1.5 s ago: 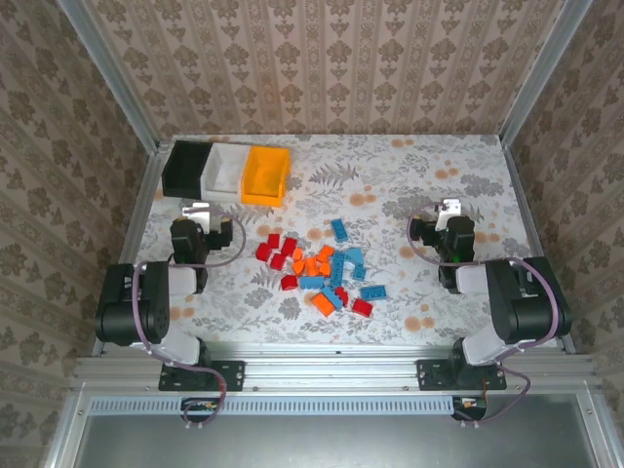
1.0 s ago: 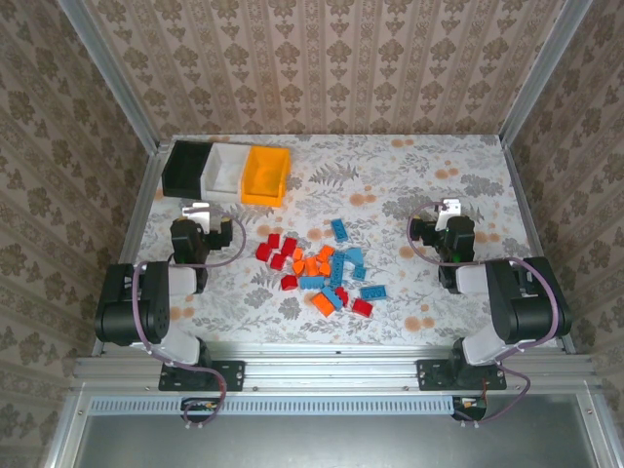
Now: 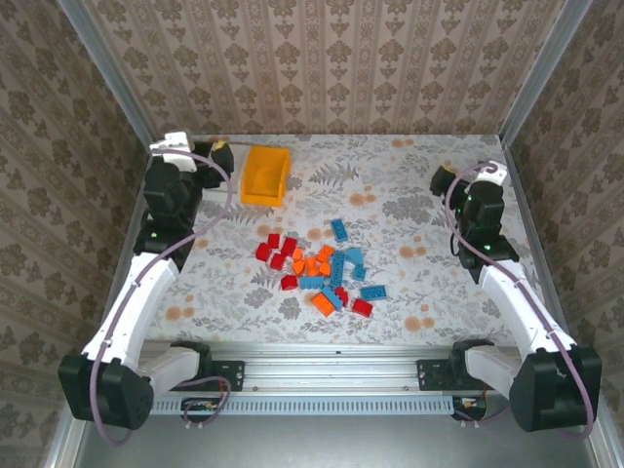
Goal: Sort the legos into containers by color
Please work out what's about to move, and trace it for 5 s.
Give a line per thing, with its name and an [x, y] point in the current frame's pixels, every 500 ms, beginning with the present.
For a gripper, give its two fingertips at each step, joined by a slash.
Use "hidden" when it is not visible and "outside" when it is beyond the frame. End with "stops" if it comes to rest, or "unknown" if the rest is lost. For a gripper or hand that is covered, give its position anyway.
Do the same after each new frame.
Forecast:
joined black, white and yellow bins: [226, 174] [226, 174] [226, 174] [290, 178] [319, 182] stops
robot's left gripper: [180, 149]/[221, 144] [254, 159]/[277, 161] [277, 186]/[295, 187] [347, 185]/[365, 187] [359, 185]/[380, 188] [259, 201]/[286, 198] [233, 230]/[262, 227] [230, 238]/[260, 234] [230, 247]/[259, 241] [229, 266]/[252, 253] [228, 267]/[251, 252]
robot's right gripper: [444, 170]/[477, 183] [431, 201]/[455, 213] [425, 206]/[447, 217] [421, 207]/[443, 218] [405, 200]/[427, 209] [373, 175]/[394, 177] [377, 186]/[386, 186] [378, 202]/[386, 202] [350, 209]/[370, 206] [328, 236]/[348, 230] [334, 233]/[347, 229]

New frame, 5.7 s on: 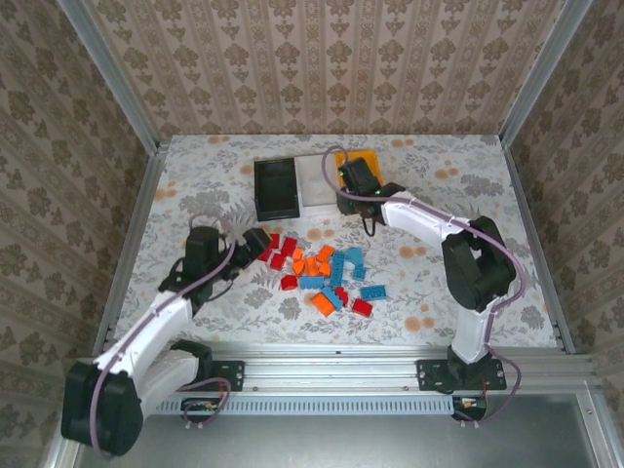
robot's left gripper: [248, 256]/[267, 238] [267, 202]/[284, 181] [278, 206]/[293, 185] [281, 206]/[295, 185] [267, 255]/[283, 241] [247, 280]/[264, 265] [247, 283]/[265, 267] [251, 283]/[270, 266] [257, 280]/[275, 263] stops
robot's right gripper: [346, 199]/[355, 198] [361, 179]/[370, 179] [357, 178]/[369, 177] [359, 191]/[374, 189] [334, 266]/[351, 261] [335, 270]/[350, 266] [346, 256]/[361, 253] [350, 250]/[365, 246] [352, 244]/[374, 239] [360, 247]/[379, 243] [362, 246]/[374, 244]

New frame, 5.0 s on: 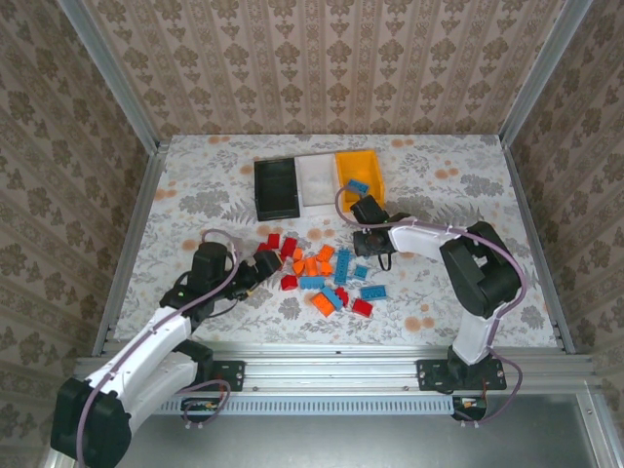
small orange lego: [297, 254] [297, 254] [297, 254] [297, 254] hidden hidden hidden hidden [301, 242] [301, 242] hidden
robot's left gripper: [261, 279]/[280, 262] [248, 262]/[266, 243] [245, 265]/[262, 244] [246, 269]/[263, 248] [243, 292]/[258, 271] [241, 292]/[256, 271] [241, 292]/[256, 271] [238, 291]/[254, 270] [234, 283]/[252, 262] stops
robot's right gripper: [362, 246]/[374, 244] [356, 194]/[368, 193] [354, 182]/[371, 180] [324, 201]/[341, 197] [299, 249]/[315, 244] [292, 250]/[305, 248] [294, 253]/[303, 251] [300, 231]/[309, 228] [329, 197]/[337, 195] [323, 186]/[331, 185] [294, 240]/[309, 235]

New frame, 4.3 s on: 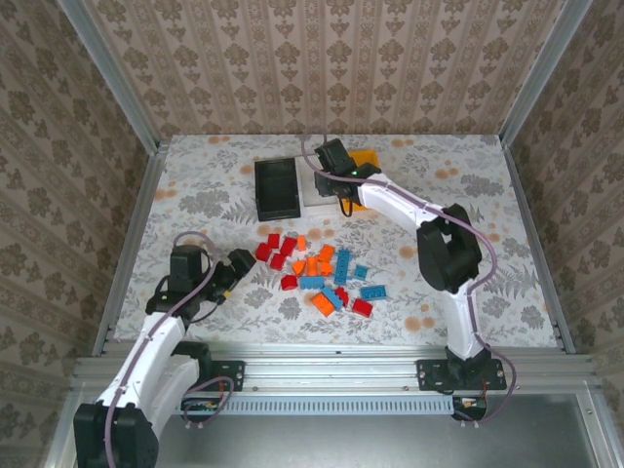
small orange lego: [301, 242] hidden hidden hidden hidden hidden [313, 195] stops
robot's left gripper: [235, 282]/[253, 261] [236, 281]/[254, 259] [237, 280]/[254, 259] [237, 283]/[253, 262] [240, 282]/[256, 260] [246, 271]/[264, 250] [250, 254]/[265, 244] [247, 253]/[267, 250] [254, 246]/[273, 244] [251, 244]/[273, 244] [255, 240]/[278, 244]
robot's right gripper: [324, 182]/[332, 180] [307, 218]/[323, 215] [299, 247]/[311, 243] [303, 244]/[309, 242] [313, 202]/[319, 201] [318, 180]/[325, 179] [322, 195]/[334, 192] [351, 219]/[365, 218] [355, 224]/[370, 223] [357, 227]/[372, 226] [358, 229]/[374, 228]

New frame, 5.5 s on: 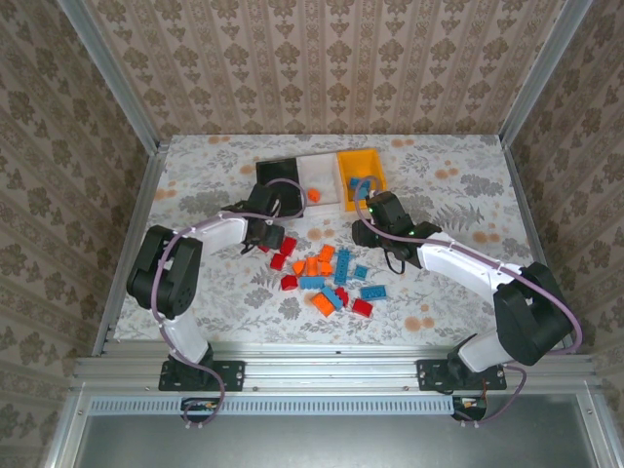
red lego: [264, 245] [263, 247] hidden hidden [281, 190] [284, 199] hidden hidden hidden hidden [285, 201]
robot's left gripper: [258, 235]/[275, 239] [256, 244]/[273, 247] [260, 246]/[269, 248] [272, 183]/[283, 184] [273, 188]/[283, 188] [275, 191]/[291, 190] [276, 227]/[295, 230] [270, 227]/[288, 231] [276, 228]/[289, 231] [280, 232]/[289, 235] [272, 180]/[281, 181]
robot's right gripper: [358, 229]/[375, 228] [359, 230]/[375, 229] [359, 230]/[376, 229] [365, 237]/[381, 236] [371, 229]/[387, 230] stops

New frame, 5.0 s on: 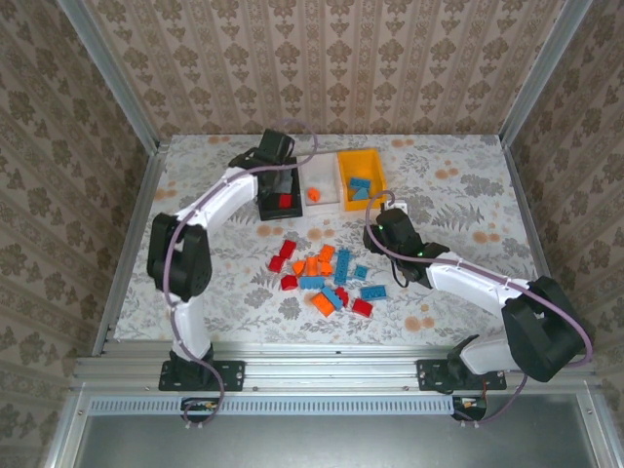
long blue lego: [342, 266] [342, 266] [342, 266] [341, 266] [338, 266] [339, 265] [347, 259] [349, 258] [350, 258] [351, 255] [353, 233]
robot's left gripper: [272, 180]/[281, 182] [274, 192]/[291, 194] [245, 195]/[280, 195] [225, 267]/[254, 259] [229, 270]/[257, 261] [229, 270]/[257, 262] [230, 271]/[258, 262] stops
robot's right gripper: [371, 230]/[387, 230] [370, 230]/[387, 230] [351, 240]/[369, 238] [337, 257]/[357, 253] [334, 260]/[353, 256] [329, 259]/[348, 255] [344, 248]/[362, 245] [342, 240]/[364, 240] [344, 254]/[364, 257] [348, 250]/[359, 252] [346, 229]/[357, 230]

